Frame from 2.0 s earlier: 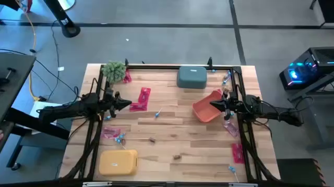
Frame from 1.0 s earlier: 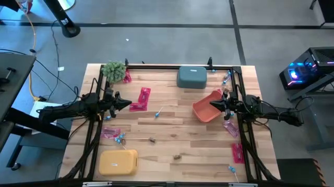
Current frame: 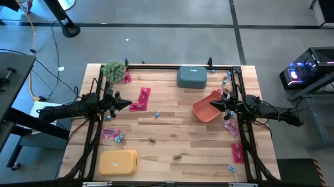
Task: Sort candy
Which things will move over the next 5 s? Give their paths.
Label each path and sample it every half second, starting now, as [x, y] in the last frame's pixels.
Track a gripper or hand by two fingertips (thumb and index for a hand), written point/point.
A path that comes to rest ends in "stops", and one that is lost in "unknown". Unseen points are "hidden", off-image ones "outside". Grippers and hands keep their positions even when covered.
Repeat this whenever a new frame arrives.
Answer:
yellow plastic tub: [118, 162] [118, 162] [118, 162] [118, 162] [118, 162] [119, 162] [122, 161] [124, 159] [147, 132] [156, 121] [157, 121]
blue lollipop: [158, 113] [158, 113] [158, 113] [158, 113] [158, 113] [158, 113] [158, 113] [158, 113] [159, 109] [159, 106] [160, 106]
small brown wrapped candy: [152, 140] [152, 140] [152, 140] [152, 140] [152, 140] [152, 140] [152, 140] [152, 140] [170, 132] [179, 129] [180, 128]
small brown wrapped candy: [123, 141] [123, 141] [123, 141] [123, 141] [123, 141] [123, 141] hidden hidden [128, 128] [128, 128] hidden
robot's left gripper: [131, 103]/[131, 103] [128, 93]/[128, 93] [137, 80]/[137, 80] [165, 77]/[165, 77] [155, 89]/[155, 89] [129, 132]/[129, 132] [112, 164]/[112, 164] [123, 160]/[123, 160] [149, 133]/[149, 133] [152, 119]/[152, 119] [126, 131]/[126, 131]
robot's right gripper: [210, 102]/[210, 102] [210, 102]/[210, 102] [210, 102]/[210, 102] [217, 85]/[217, 85] [235, 70]/[235, 70] [186, 80]/[186, 80] [178, 81]/[178, 81] [180, 80]/[180, 80] [183, 80]/[183, 80] [183, 94]/[183, 94] [178, 113]/[178, 113]

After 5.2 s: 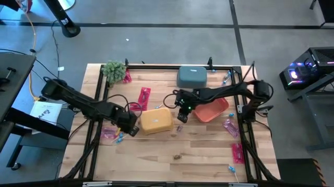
yellow plastic tub: [157, 121] [157, 121] [159, 118] [160, 118] [162, 119] [165, 117] [167, 115] [170, 113] [172, 111] [174, 110] [175, 110]
teal plastic tub: [192, 77] [192, 77] [192, 77] [192, 77] [192, 77] [192, 77] [192, 77] [192, 77] [192, 77] [192, 77] [183, 79]
blue lollipop: [160, 106] [160, 106] hidden hidden [161, 106] hidden hidden hidden hidden [159, 98] [159, 98]
robot's left gripper: [131, 133]/[131, 133] [137, 128]/[137, 128] [139, 116]/[139, 116] [144, 112]/[144, 112] [141, 125]/[141, 125] [156, 132]/[156, 132] [162, 128]/[162, 128] [161, 117]/[161, 117] [154, 112]/[154, 112] [142, 99]/[142, 99] [155, 92]/[155, 92]
robot's right gripper: [178, 115]/[178, 115] [172, 114]/[172, 114] [170, 112]/[170, 112] [169, 105]/[169, 105] [176, 103]/[176, 103] [173, 103]/[173, 103] [172, 105]/[172, 105] [170, 101]/[170, 101] [165, 105]/[165, 105] [182, 83]/[182, 83] [202, 73]/[202, 73]

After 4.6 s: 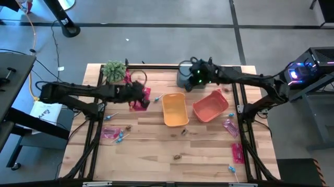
yellow plastic tub: [175, 110] [175, 110] [175, 110] [174, 119] [174, 137] [177, 135] [186, 131] [198, 124] [199, 122] stops
teal plastic tub: [192, 77] [181, 79] [171, 81] [163, 97] [163, 112] [163, 112] [163, 111] [163, 111] [164, 111] [165, 110] [168, 106]
coral red plastic tub: [210, 106] [210, 106] [210, 106] [210, 106] [210, 106] [211, 106] [214, 104] [220, 100] stops
blue lollipop: [159, 98] [159, 98] [159, 99] [158, 109] [159, 129] stops
robot's left gripper: [146, 94]/[146, 94] [156, 94]/[156, 94] [153, 92]/[153, 92] [147, 88]/[147, 88] [143, 97]/[143, 98] [143, 100]/[143, 100] [143, 100]/[143, 100] [143, 100]/[143, 100] [153, 115]/[153, 115] [164, 124]/[164, 124] [156, 114]/[156, 114]
robot's right gripper: [189, 80]/[189, 80] [199, 74]/[199, 74] [177, 78]/[177, 78] [168, 96]/[168, 96] [165, 111]/[165, 111] [171, 128]/[171, 128] [194, 121]/[194, 121] [204, 107]/[204, 107] [177, 93]/[177, 93] [170, 96]/[170, 96] [169, 96]/[169, 96]

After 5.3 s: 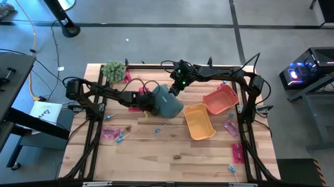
teal plastic tub: [167, 102] [168, 102] [154, 105] stops
pink candy packet: [137, 107] [137, 107] [137, 107] [137, 107] [137, 107] [138, 106] [142, 102] [146, 102] [149, 113] [153, 112] [153, 112]
robot's left gripper: [154, 105]/[154, 105] [149, 100]/[149, 100] [137, 88]/[137, 88] [133, 109]/[133, 109] [129, 109]/[131, 110] [131, 105]/[133, 111] [123, 109]/[123, 109] [140, 105]/[140, 105] [140, 95]/[143, 100] [132, 88]/[137, 91] [132, 94]/[137, 96]
robot's right gripper: [168, 95]/[168, 95] [159, 99]/[159, 99] [159, 88]/[159, 88] [171, 98]/[171, 98] [172, 96]/[172, 96] stops

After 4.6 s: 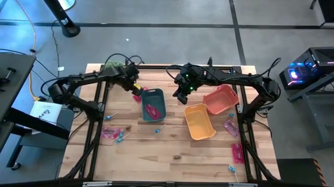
pink candy packet: [141, 95] [141, 95] [141, 94] [139, 91] [141, 94] [150, 109] [151, 112] stops
hand on the left: outside outside outside outside outside outside outside [217, 13]/[214, 18] [247, 19]/[244, 24] outside outside
robot's left gripper: [133, 90]/[138, 93] [132, 95]/[137, 97] [134, 96]/[139, 98] [135, 98]/[135, 98] [144, 92]/[144, 92] [145, 106]/[146, 107] [133, 77]/[138, 79] [127, 79]/[132, 82] [130, 83]/[130, 83] [136, 84]/[136, 84] [134, 75]/[134, 75]

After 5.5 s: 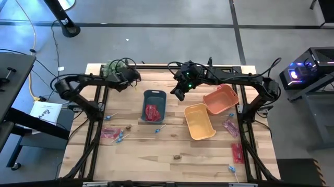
teal plastic tub: [154, 106] [154, 106] [158, 112] stops
pink candy packet: [152, 113] [152, 113] [157, 117] stops
pink candy packet: [151, 112] [151, 112] [154, 116] stops
pink candy packet: hidden [139, 85] [142, 94] [140, 97] [141, 96] [142, 96] [149, 102] [156, 108] [160, 111] stops
blue lollipop: [159, 129] [159, 129] [159, 132] [158, 136] stops
robot's left gripper: [129, 77]/[129, 77] [135, 86]/[135, 86] [136, 91]/[136, 91] [137, 97]/[140, 99] [135, 95]/[140, 99] [135, 99]/[140, 102] [139, 89]/[139, 89] [152, 108]/[152, 108] [141, 91]/[145, 95] [115, 90]/[122, 91] [107, 85]/[114, 85]
robot's right gripper: [171, 93]/[171, 93] [171, 93]/[171, 93] [171, 93]/[171, 93] [171, 93]/[171, 93] [172, 94]/[172, 94] [172, 93]/[172, 93] [172, 93]/[172, 93] [174, 84]/[174, 84] stops

